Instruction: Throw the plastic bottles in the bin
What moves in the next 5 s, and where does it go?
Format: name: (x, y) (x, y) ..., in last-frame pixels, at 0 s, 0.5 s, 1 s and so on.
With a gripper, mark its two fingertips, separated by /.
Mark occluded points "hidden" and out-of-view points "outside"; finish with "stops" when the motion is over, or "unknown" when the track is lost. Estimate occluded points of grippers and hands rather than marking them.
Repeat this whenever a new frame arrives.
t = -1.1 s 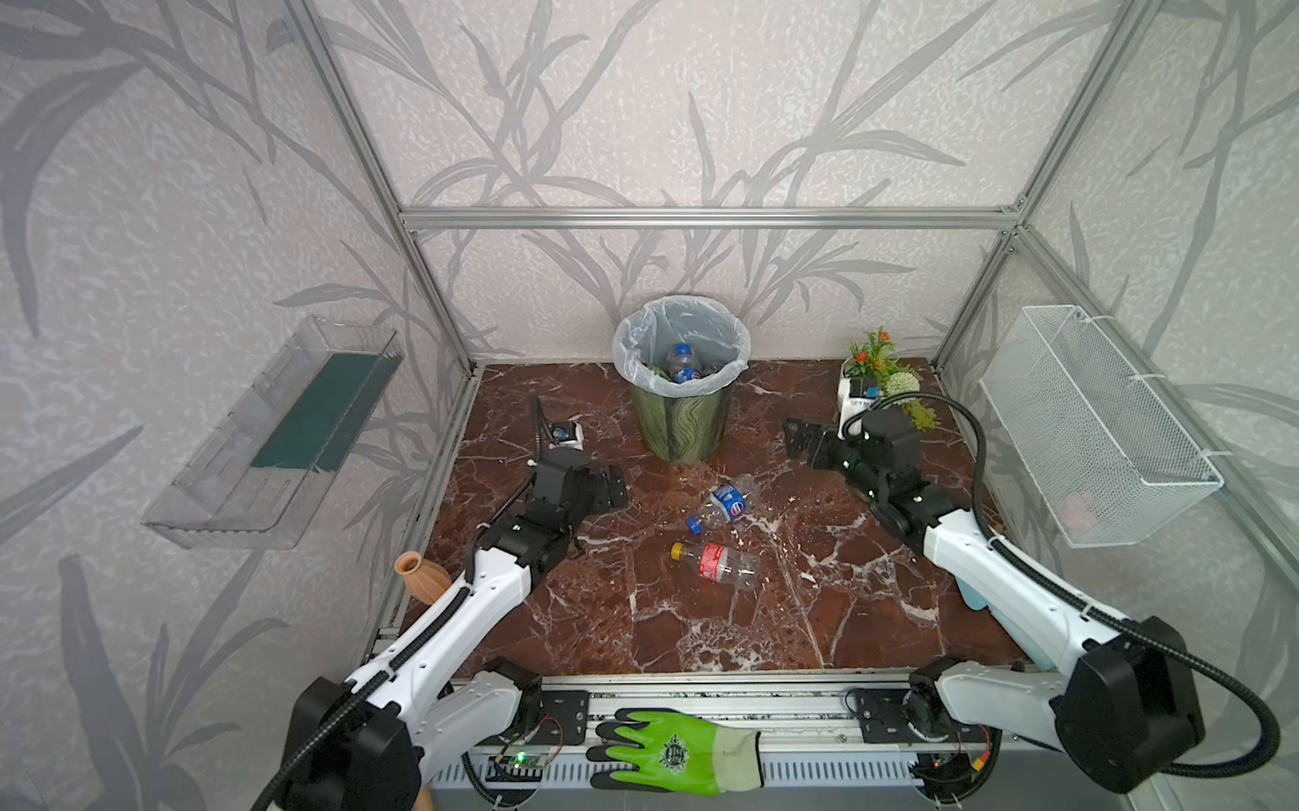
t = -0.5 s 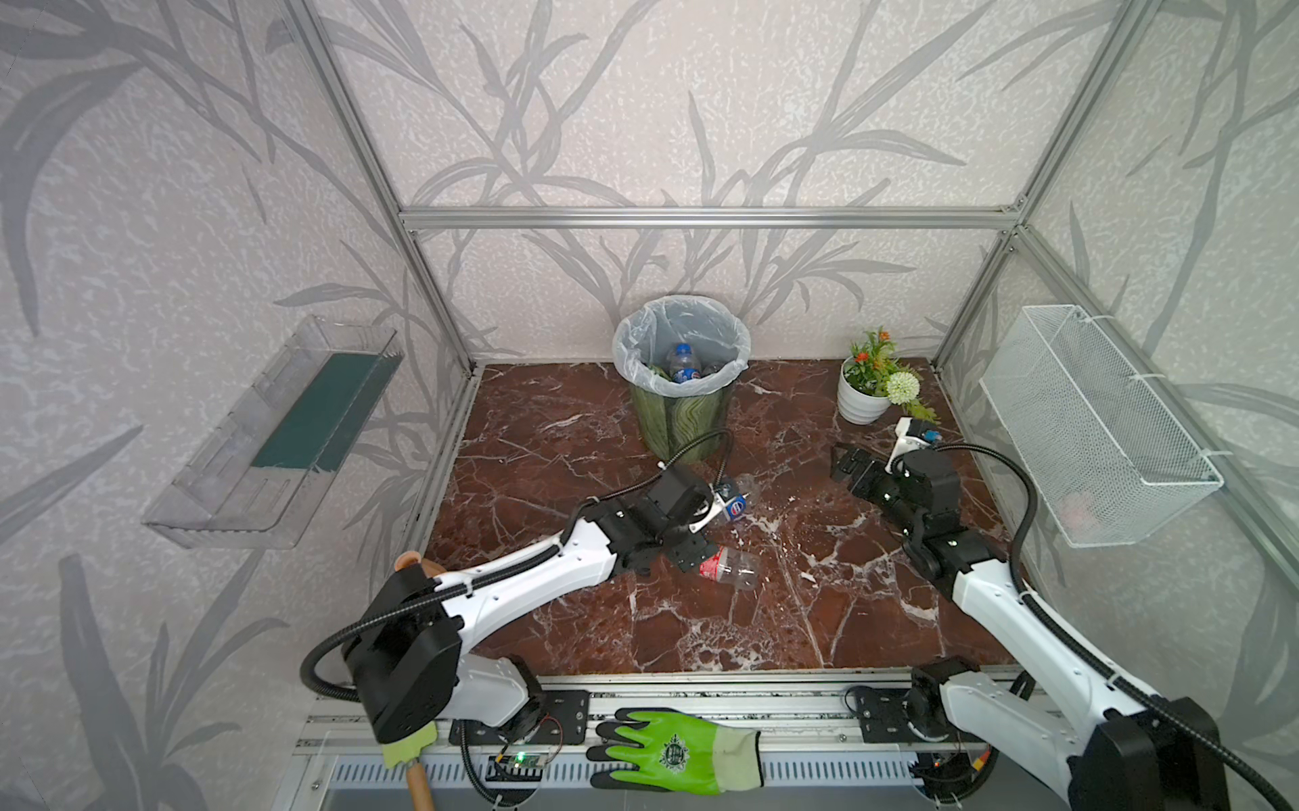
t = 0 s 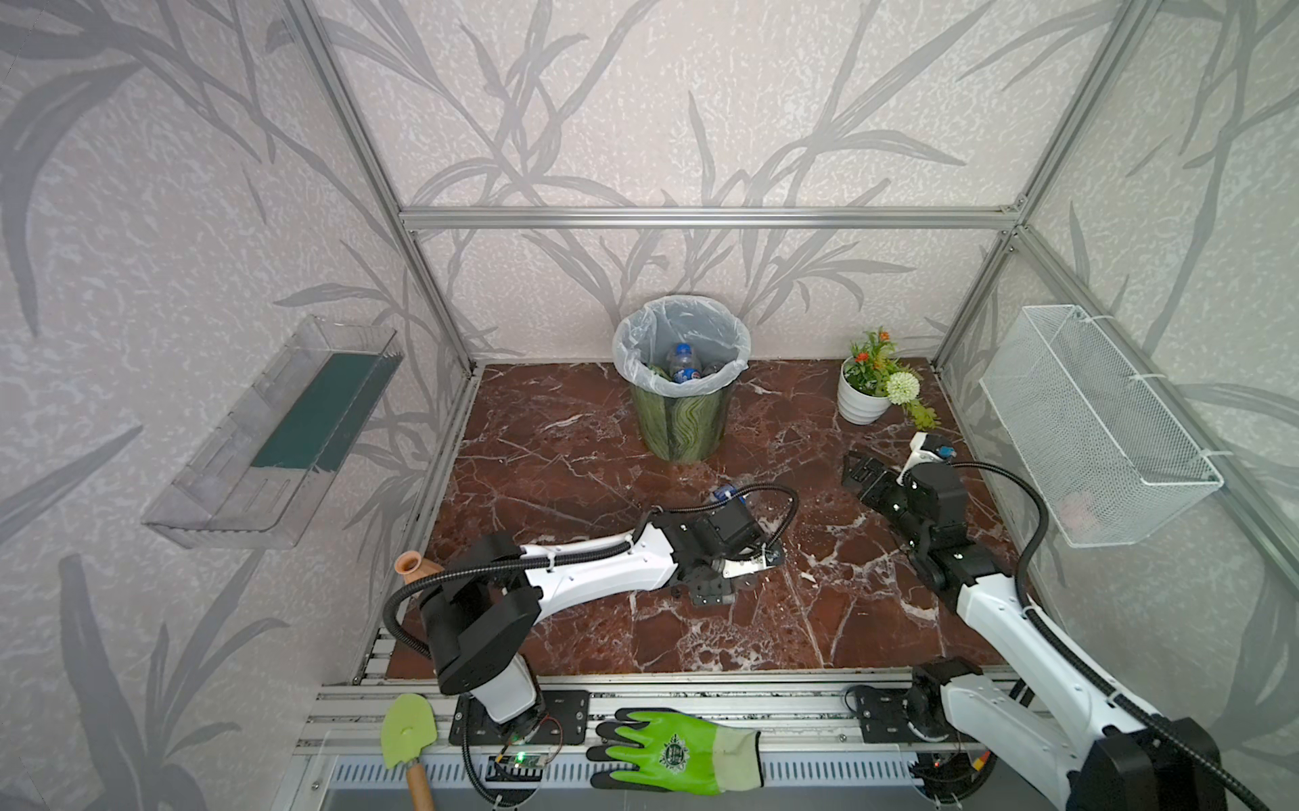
red-label plastic bottle: (721, 566) hidden hidden (704, 452) (675, 358) (669, 314) (676, 335) stops
robot's left gripper: (717, 542)/(721, 590) (725, 549)/(725, 592) (733, 557)/(735, 585) (721, 476)/(736, 501) (651, 334)/(684, 355) (662, 289)/(707, 308) (610, 265)/(675, 295) (581, 395)/(638, 406) (527, 468)/(584, 458) stops
robot's right gripper: (847, 454)/(886, 478) (855, 457)/(893, 483) (859, 462)/(897, 489) (857, 462)/(893, 489) (850, 462)/(885, 488) (852, 460)/(885, 486) (841, 457)/(873, 482) (756, 485)/(790, 506) (727, 482)/(760, 504) (715, 485)/(750, 504) (713, 485)/(746, 492)

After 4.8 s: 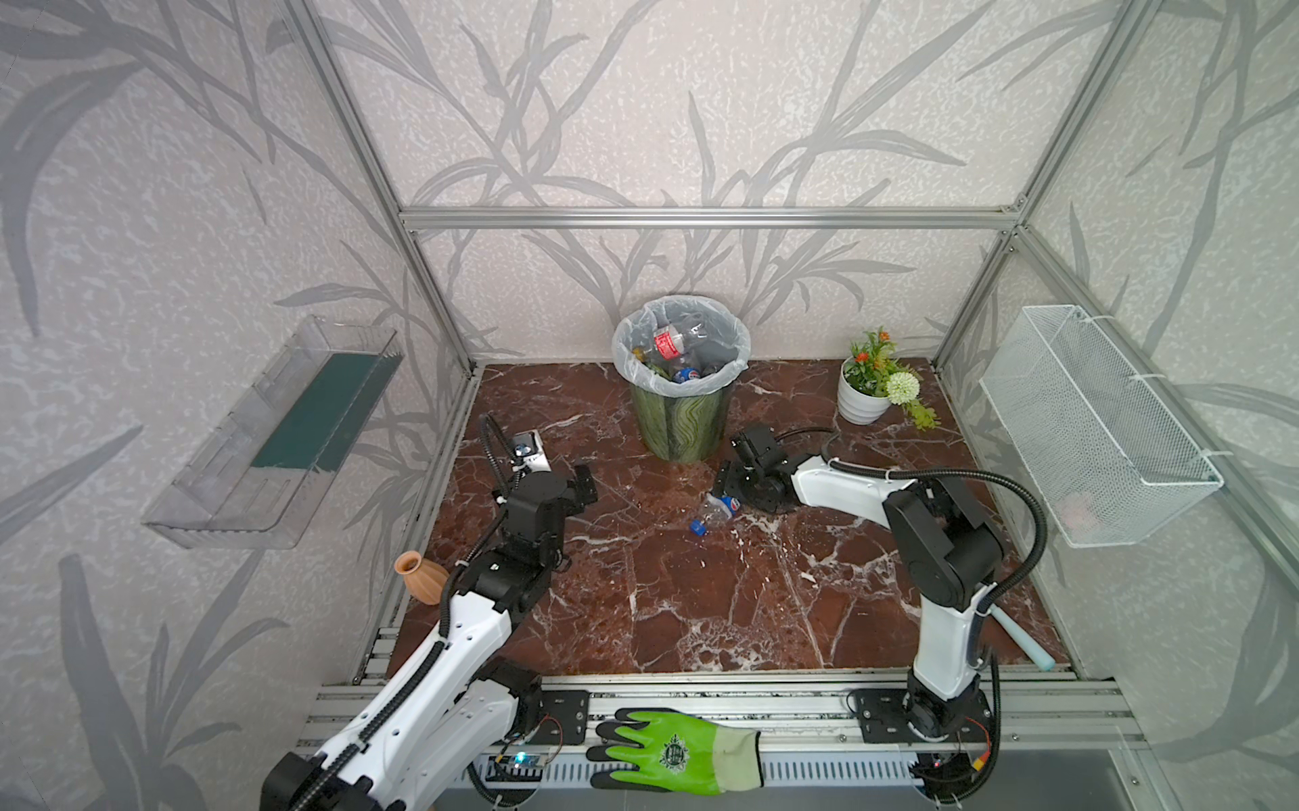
blue-label plastic bottle: (721, 505) (731, 508) (745, 505) (810, 383) (734, 297) (692, 346) stops
robot's left gripper: (521, 472)/(578, 458) (520, 472)/(576, 458) (523, 475)/(578, 461) (524, 488)/(577, 471) (529, 489)/(582, 472) (530, 483)/(583, 467) (514, 484)/(568, 465) (502, 488)/(556, 470) (488, 489)/(541, 470) (487, 496)/(538, 481) (499, 482)/(549, 470)
robot's right gripper: (714, 485)/(750, 497) (715, 488)/(740, 490) (728, 494)/(752, 496) (796, 375)/(818, 381) (735, 256)/(757, 258) (730, 291)/(779, 288) (822, 426)/(876, 422) (827, 490)/(877, 480) (826, 469)/(875, 461) stops

